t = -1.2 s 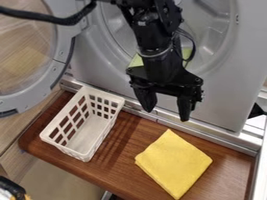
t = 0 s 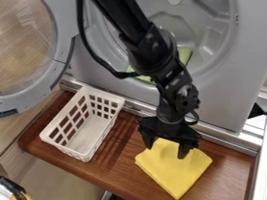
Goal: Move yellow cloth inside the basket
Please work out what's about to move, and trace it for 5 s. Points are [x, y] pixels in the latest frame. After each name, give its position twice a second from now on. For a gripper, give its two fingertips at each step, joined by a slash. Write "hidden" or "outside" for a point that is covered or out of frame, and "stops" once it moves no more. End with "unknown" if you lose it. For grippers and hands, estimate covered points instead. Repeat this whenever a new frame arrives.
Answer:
yellow cloth: [174, 164] [174, 165] [175, 166] [169, 159] [158, 146] [110, 132] [90, 125] [82, 128] [80, 134] [81, 132] [81, 131]
black robot gripper: [149, 149]/[181, 158] [157, 154]/[182, 162] [164, 158]/[183, 165] [163, 151]/[177, 156] [156, 136]/[167, 139] [107, 122]/[120, 125] [86, 115]/[98, 118] [77, 121]/[88, 124] [73, 129]/[87, 132] [64, 116]/[93, 118] [81, 100]/[115, 104]

